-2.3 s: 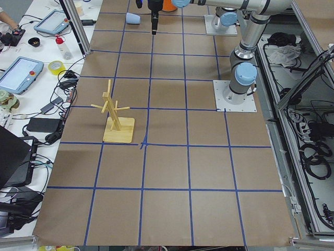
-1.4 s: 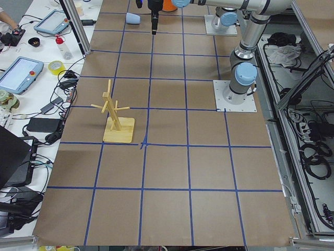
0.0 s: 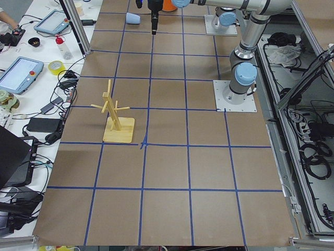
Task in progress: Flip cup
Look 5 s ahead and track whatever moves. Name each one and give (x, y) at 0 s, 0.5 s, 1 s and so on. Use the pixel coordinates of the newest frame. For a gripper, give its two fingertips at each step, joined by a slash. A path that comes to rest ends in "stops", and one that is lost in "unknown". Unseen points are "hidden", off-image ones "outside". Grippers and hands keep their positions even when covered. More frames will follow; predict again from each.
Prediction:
light blue cup: (133, 19) (133, 19) (133, 19) (133, 19) (133, 19) (133, 19) (132, 22) (132, 25) (131, 29) (135, 39) (139, 48)
robot's right gripper: outside (144, 1)/outside (139, 12)/(142, 5) (137, 19)/(139, 12) (135, 22)/(138, 16) (133, 23)/(136, 17) (133, 22)/(135, 16) (132, 20)/(132, 14) (137, 33)/(132, 27) (140, 39)/(131, 35) (144, 50)/(134, 48)

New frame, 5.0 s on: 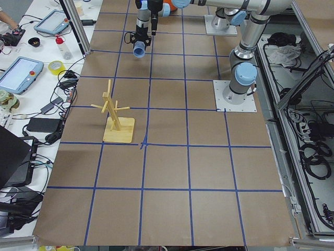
light blue cup: (139, 49) (143, 54) (145, 58) (147, 59) stops
robot's left gripper: (154, 35)/(154, 25) (154, 35)/(154, 25) (154, 35)/(154, 25) (154, 35)/(154, 25) (154, 35)/(154, 25) (154, 35)/(154, 25) (153, 37)/(153, 26) (153, 39)/(153, 27) (151, 42)/(151, 29) (148, 55)/(148, 41) (146, 60)/(145, 47)
robot's right gripper: (145, 50)/(135, 49) (149, 56)/(139, 55) (150, 58)/(140, 58) (152, 59)/(142, 59) (153, 58)/(141, 57) (150, 50)/(138, 46) (147, 33)/(140, 25) (148, 18)/(148, 10) (150, 6)/outside outside outside

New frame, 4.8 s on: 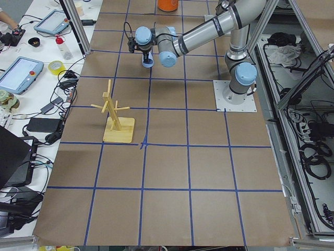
light blue cup: (148, 60) hidden hidden hidden hidden hidden (137, 64) (133, 69) (128, 76) (123, 83) (122, 86)
robot's left gripper: (147, 59)/(147, 45) (145, 62)/(144, 49) (147, 63)/(146, 51) (147, 59)/(146, 48) (147, 54)/(146, 51) (145, 50)/(145, 49) (139, 56)/(139, 55) (133, 65)/(133, 65) (124, 71)/(124, 71) (124, 78)/(124, 78) (125, 80)/(126, 80)

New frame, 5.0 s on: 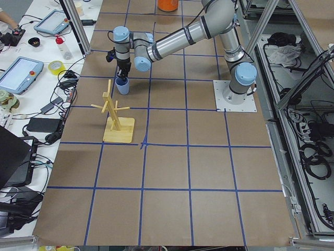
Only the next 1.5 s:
robot's left gripper: (125, 80)/(126, 80) (126, 77)/(131, 69) (139, 56)/(142, 48) (154, 40)/(154, 31)

